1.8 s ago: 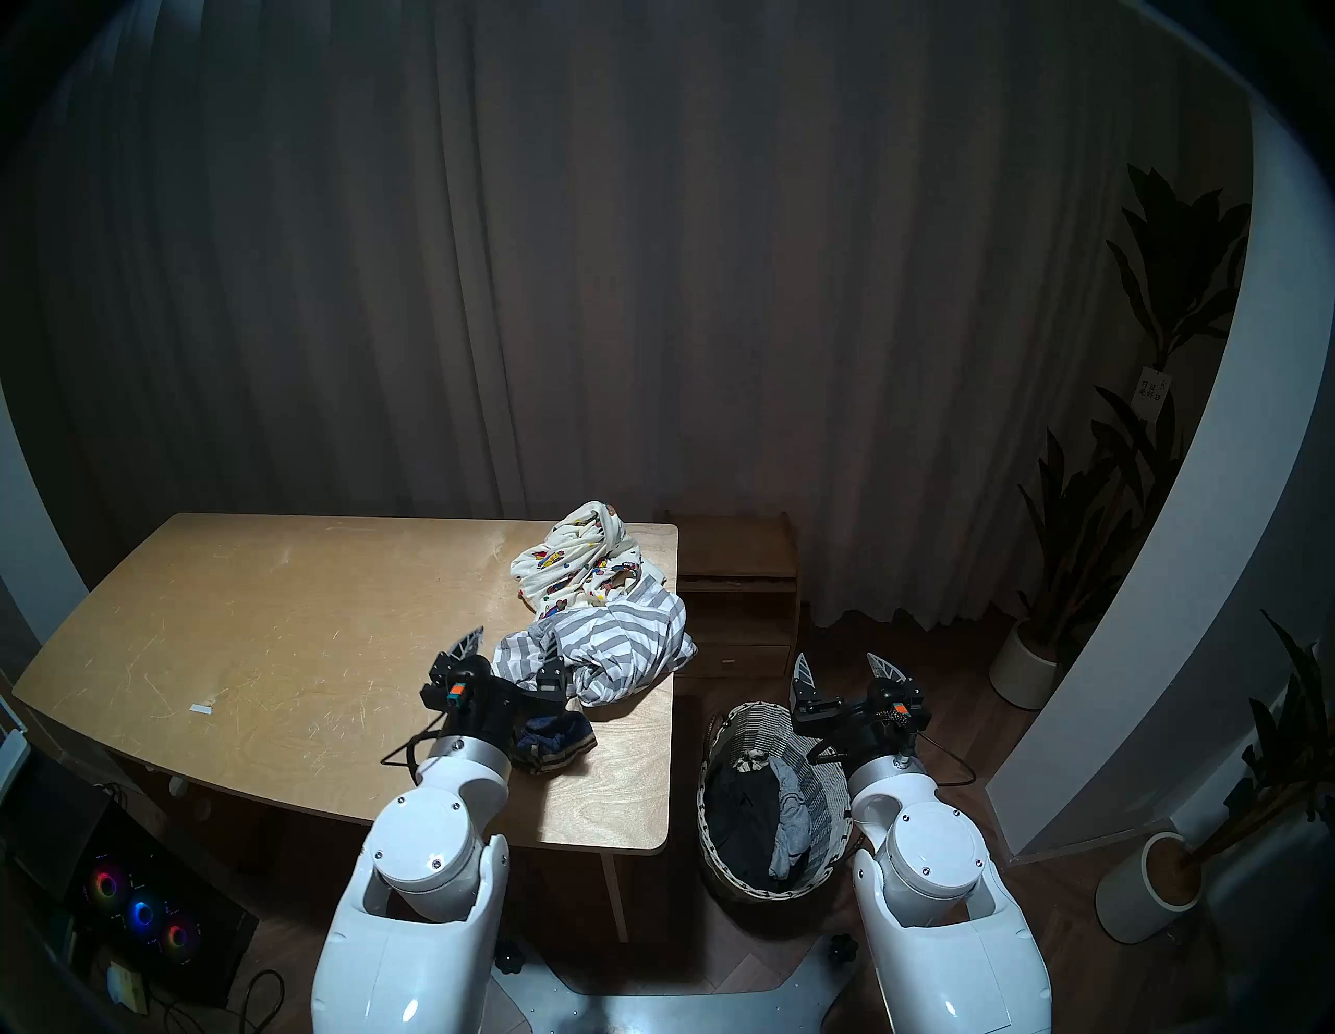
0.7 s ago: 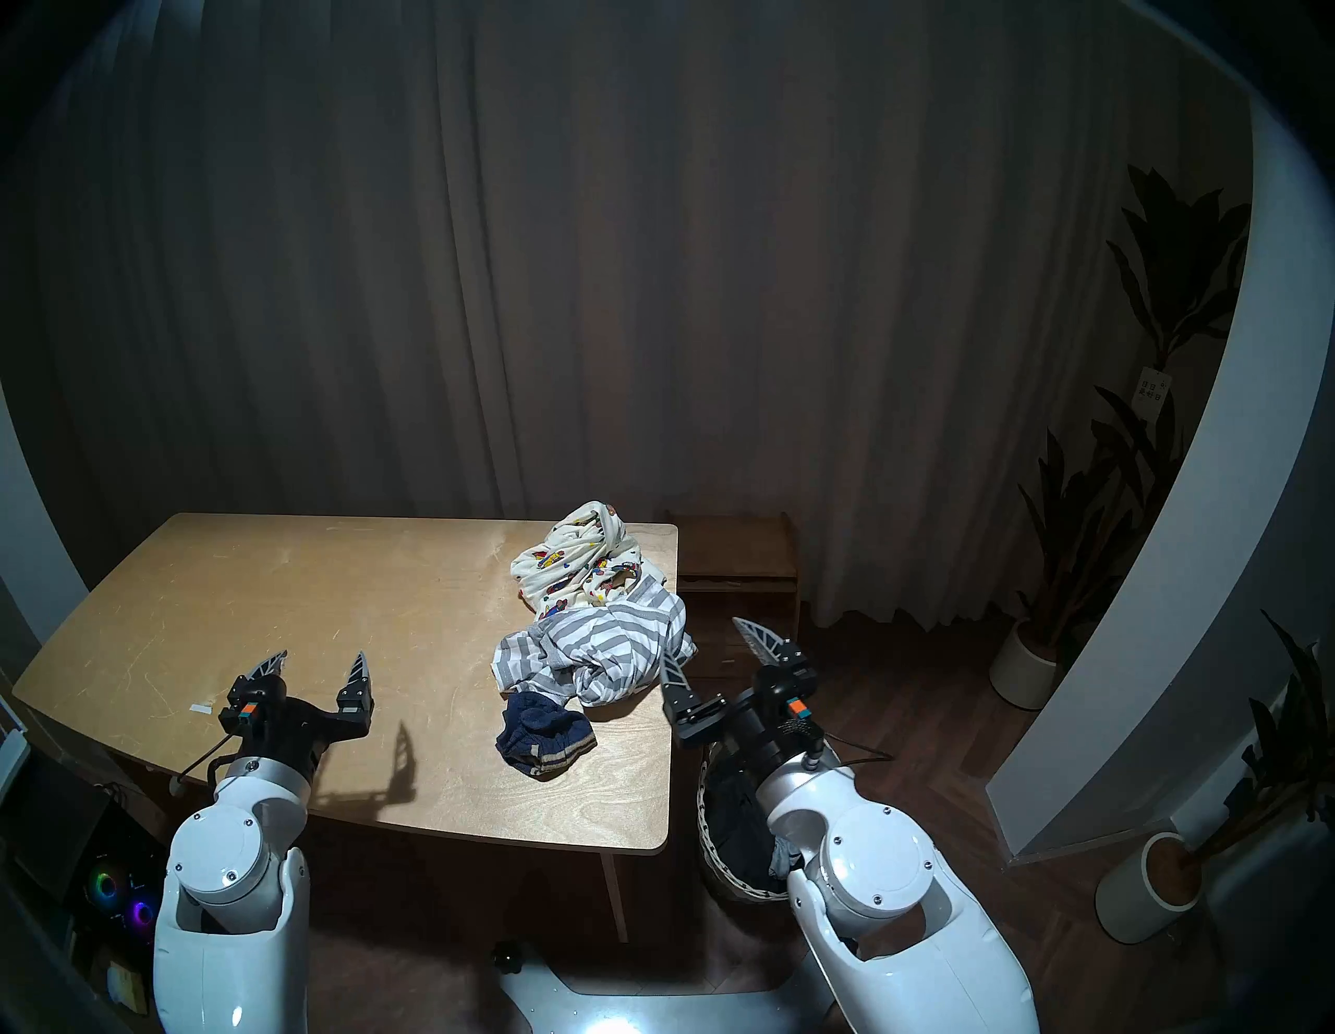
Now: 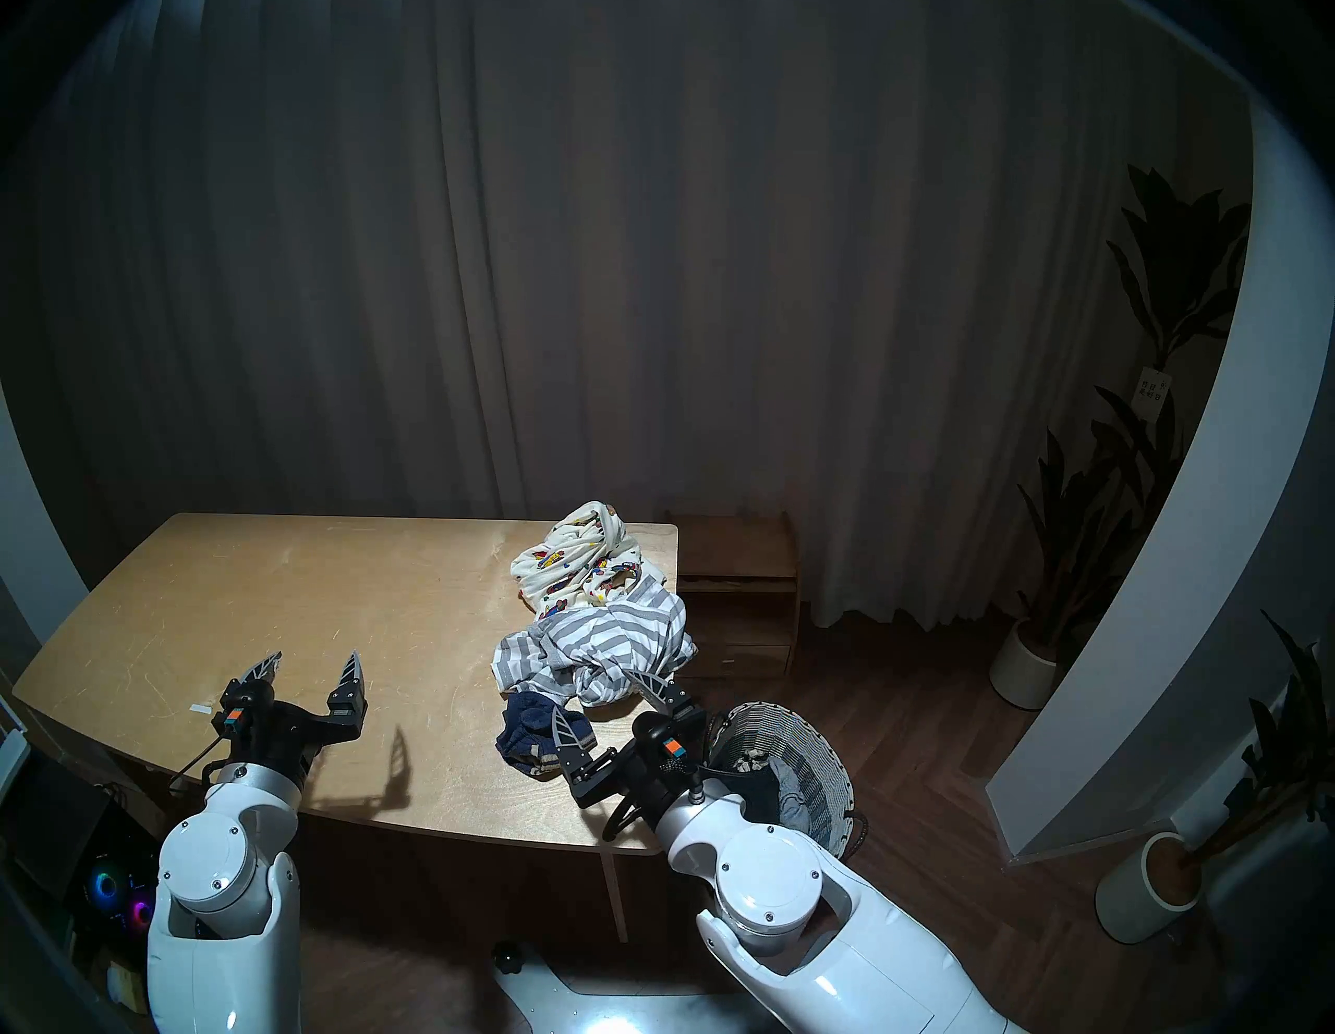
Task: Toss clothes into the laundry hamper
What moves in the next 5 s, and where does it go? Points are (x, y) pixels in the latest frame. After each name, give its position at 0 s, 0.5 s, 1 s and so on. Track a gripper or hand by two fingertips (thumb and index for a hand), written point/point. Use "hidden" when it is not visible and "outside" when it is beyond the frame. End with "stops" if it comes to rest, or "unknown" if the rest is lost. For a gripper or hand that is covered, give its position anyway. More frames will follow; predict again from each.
small navy garment: (544, 736) (544, 736) (543, 734) (527, 727) (572, 648) (689, 583) (833, 621) (856, 702) (816, 742) (771, 795) (755, 819)
robot's left gripper: (283, 655)/(352, 655) (282, 653)/(351, 652) (282, 653)/(351, 653) (281, 653)/(350, 653) (281, 653)/(350, 653) (281, 655)/(350, 654) (292, 647)/(361, 648) (324, 610)/(393, 615) (311, 607)/(380, 612) (296, 607)/(366, 610) (342, 559)/(408, 577)
robot's right gripper: (619, 674)/(556, 710) (605, 697)/(543, 729) (572, 690)/(511, 720) (558, 704)/(499, 732) (563, 705)/(559, 706) (698, 537)/(694, 536) (862, 644)/(858, 643) (862, 709)/(859, 709) (831, 707)/(828, 707) (840, 684)/(792, 689) (902, 717)/(853, 715)

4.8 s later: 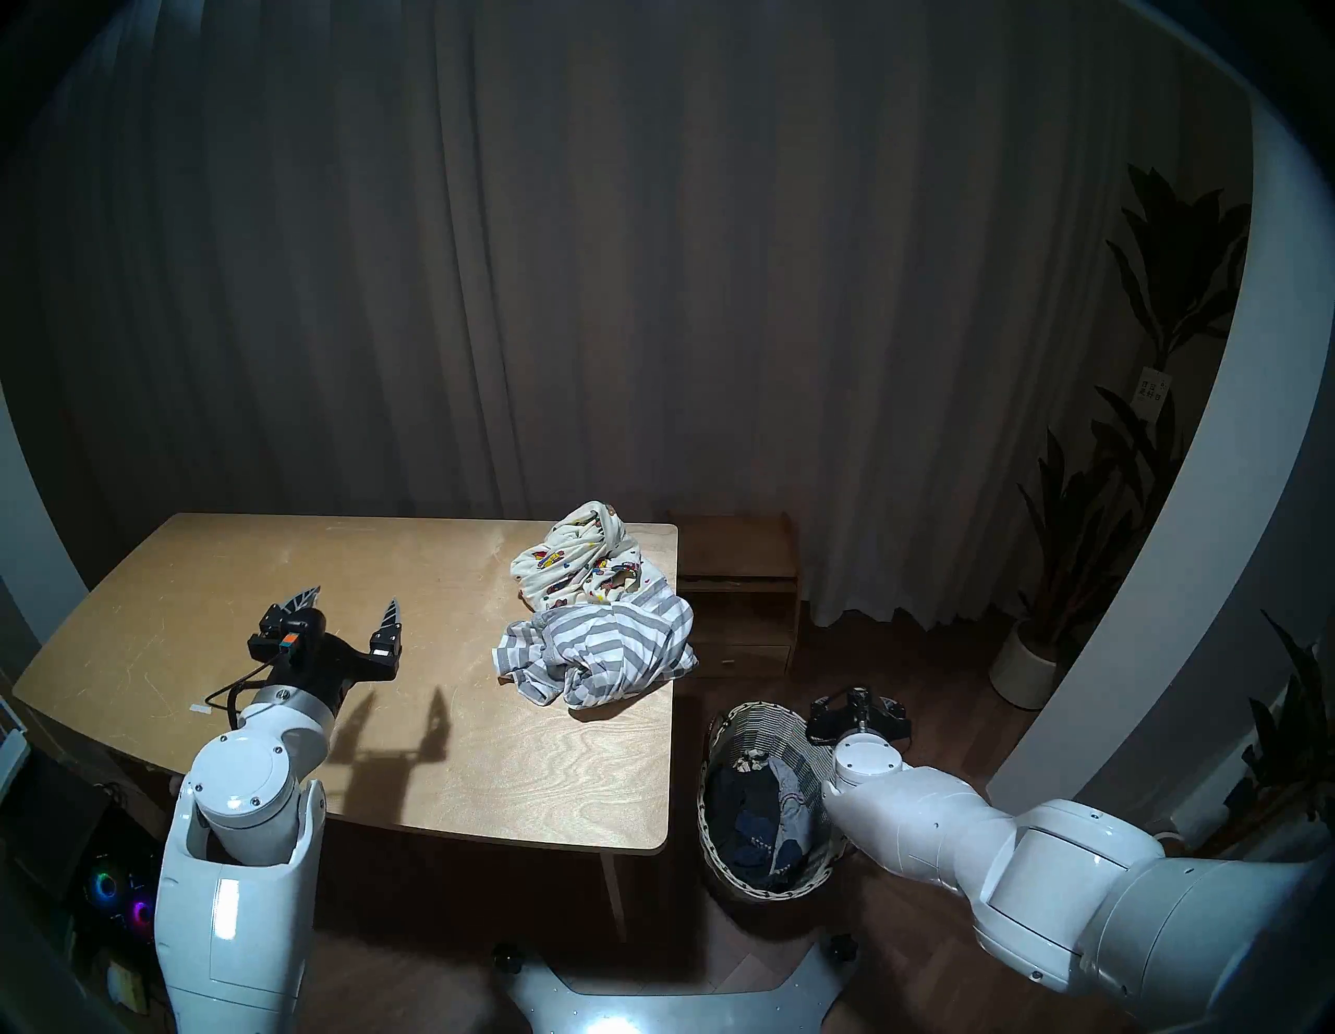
human hand: outside outside outside outside (1316, 340)/(1308, 359) (1306, 351)/(1296, 370) (1320, 391)/(1309, 405) (1330, 422)/(1321, 434) (1331, 440)/(1325, 452) (1333, 496)/(1325, 509) outside
robot's left gripper: (323, 588)/(391, 599) (352, 527)/(416, 553) (390, 532)/(445, 562) (440, 537)/(490, 569) (476, 522)/(523, 554) (478, 512)/(524, 542) (500, 513)/(543, 542) (527, 530)/(567, 559) (546, 539)/(584, 568) (544, 560)/(580, 587) (571, 586)/(572, 587)
robot's right gripper: (876, 699)/(827, 698) (935, 759)/(885, 754) (931, 808)/(881, 803) (925, 829)/(874, 823) (933, 840)/(881, 833) (954, 849)/(902, 842) (966, 844)/(914, 835) (963, 834)/(911, 823) (955, 834)/(903, 823) (955, 830)/(903, 819) (955, 824)/(902, 811)

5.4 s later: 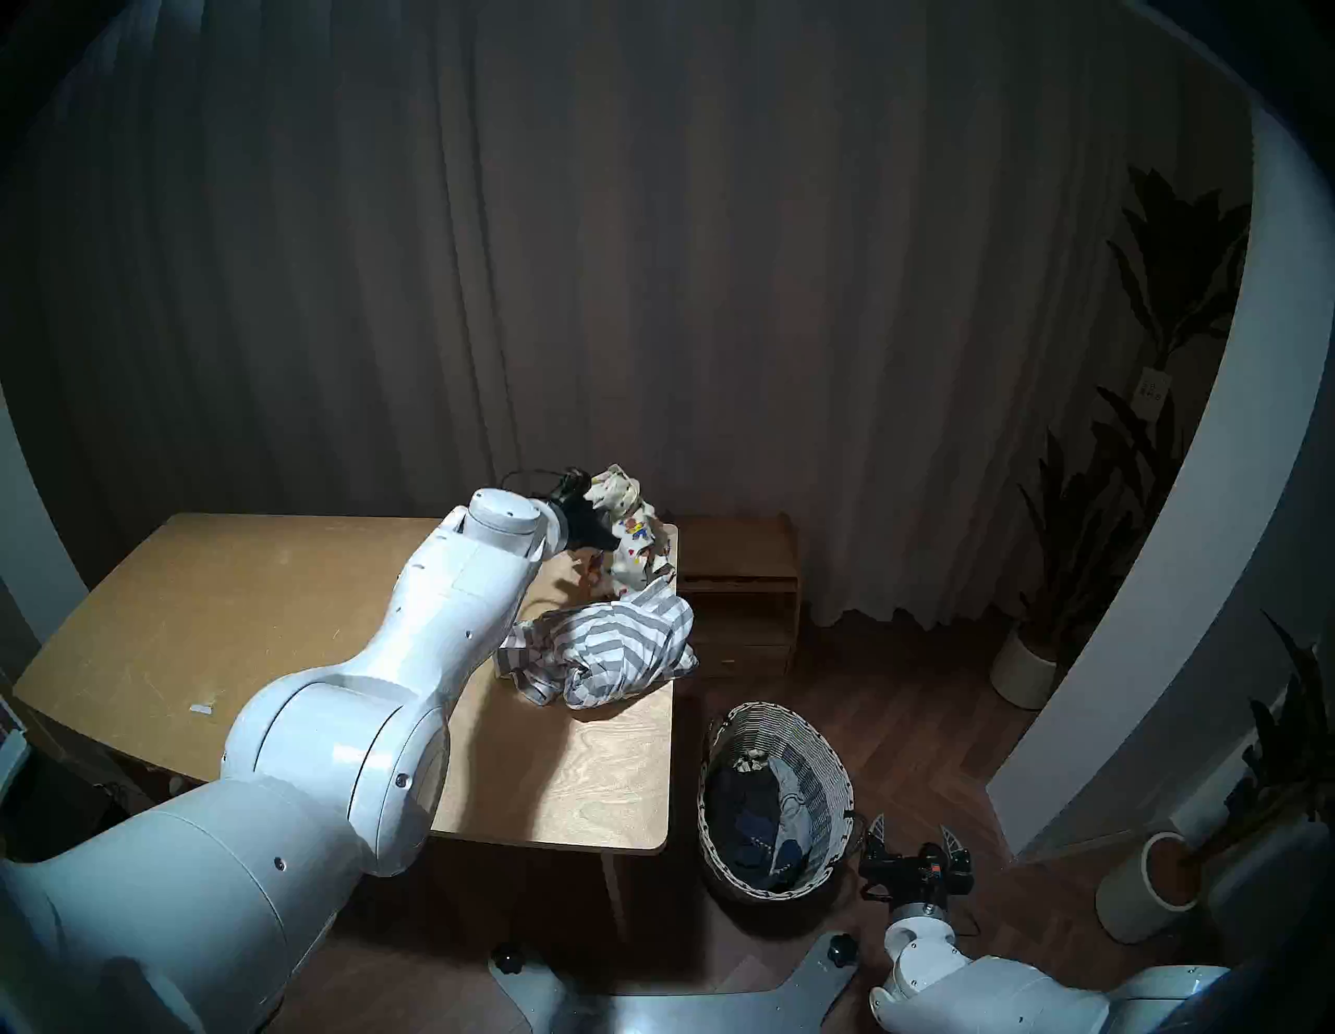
cream cartoon-print garment: (626, 532) (701, 431) (795, 384) (864, 493) (848, 574) (810, 648) (805, 677) (818, 691) (807, 759) (784, 808) (772, 823)
robot's left gripper: (607, 512)/(608, 512) (672, 362)/(674, 363) (784, 291)/(786, 292) (843, 399)/(845, 399) (873, 506)/(875, 507) (818, 608)/(820, 609) (806, 610)/(807, 610) (826, 624)/(827, 625) (834, 646)/(836, 647) (792, 610)/(837, 639) (773, 593)/(812, 612)
robot's right gripper: (936, 826)/(882, 815) (919, 830)/(865, 821) (917, 826)/(862, 818) (930, 827)/(874, 817) (957, 845)/(900, 834) (987, 867)/(930, 853) (990, 869)/(933, 855) (990, 865)/(933, 850) (998, 872)/(941, 857) (1007, 876)/(950, 860) (995, 879)/(937, 872)

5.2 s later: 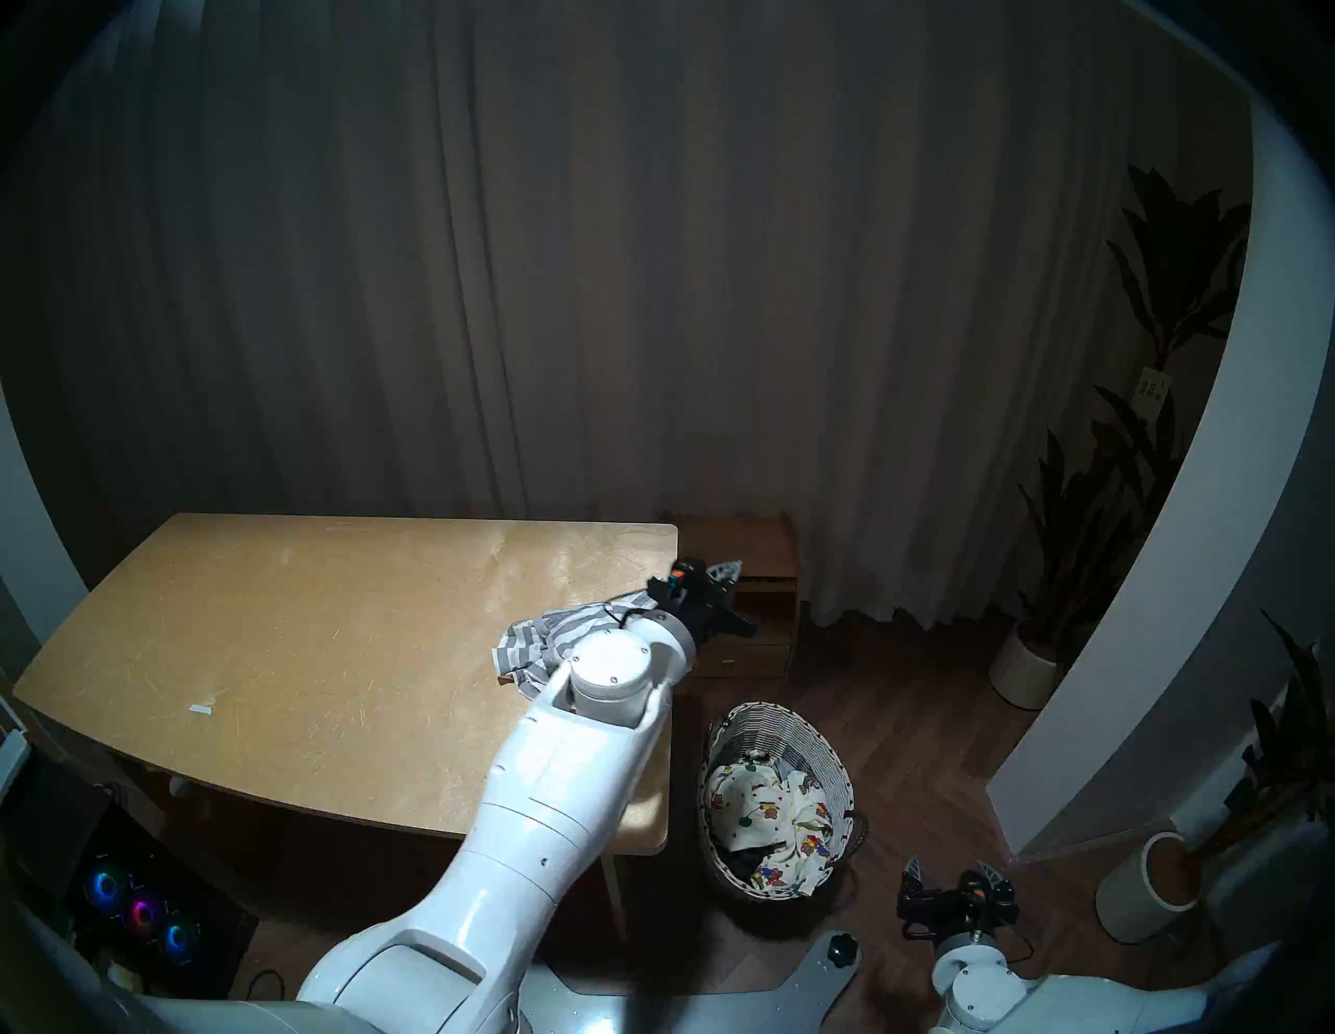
grey and white striped garment: (599, 646) (599, 646) (599, 646) (599, 646) (599, 646) (598, 640) (597, 612) (595, 583) (634, 583) (701, 598) (767, 614)
robot's left gripper: (720, 559)/(758, 573) (597, 428)/(599, 428) (399, 447)/(462, 448) (301, 502)/(369, 499) (252, 497)/(327, 495) (256, 507)/(332, 503) (220, 510)/(294, 502) (218, 517)/(289, 507) (271, 534)/(338, 525) (297, 534)/(364, 527) (308, 569)/(374, 566)
robot's right gripper: (973, 862)/(915, 856) (899, 738)/(844, 730) (831, 593)/(774, 585) (743, 582)/(682, 596) (709, 619)/(662, 660) (633, 632)/(611, 685) (628, 597)/(619, 646) (619, 583)/(618, 585) (730, 467)/(729, 468) (858, 403)/(856, 403) (835, 507)/(833, 508)

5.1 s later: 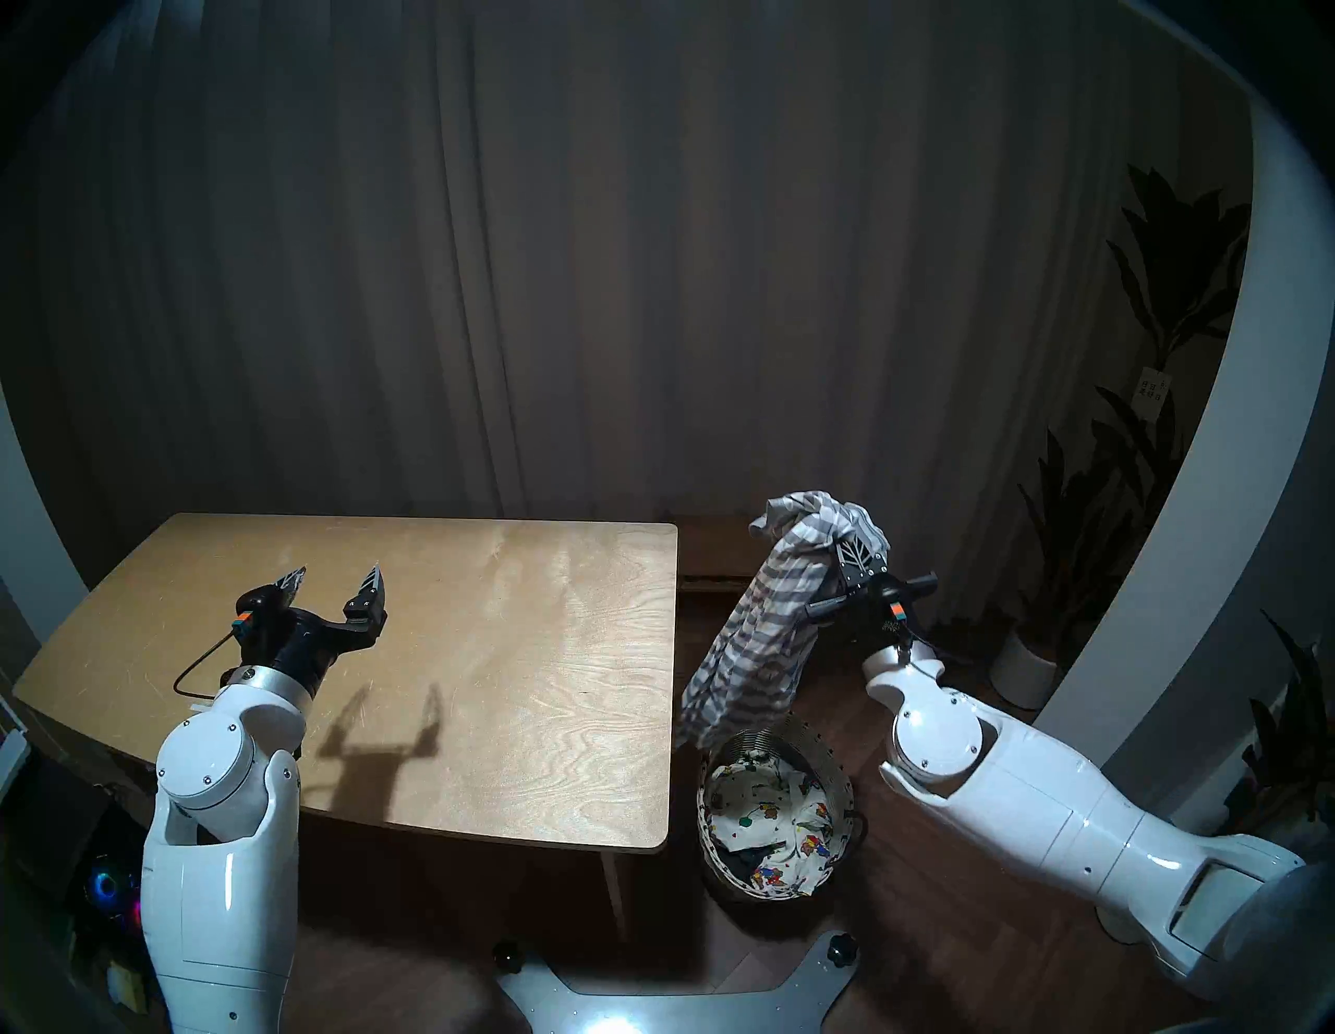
grey and white striped garment: (780, 617) (816, 688) (821, 737) (829, 728) (840, 704) (833, 740) (807, 779) (790, 785) (782, 785) (769, 810) (763, 821)
robot's left gripper: (307, 569)/(373, 568) (294, 549)/(362, 550) (296, 562)/(365, 563) (311, 562)/(378, 562) (302, 557)/(369, 555) (303, 547)/(370, 546) (300, 548)/(368, 548) (293, 546)/(361, 546) (297, 546)/(365, 546) (298, 545)/(367, 545) (286, 543)/(355, 543)
robot's right gripper: (843, 529)/(841, 530) (850, 610)/(848, 610) (867, 677)/(866, 678) (840, 722)/(838, 723) (867, 643)/(865, 643) (876, 675)/(874, 676) (850, 740)/(848, 741) (815, 700)/(813, 701) (817, 721)/(815, 722) (806, 733)/(797, 739) (854, 680)/(808, 693)

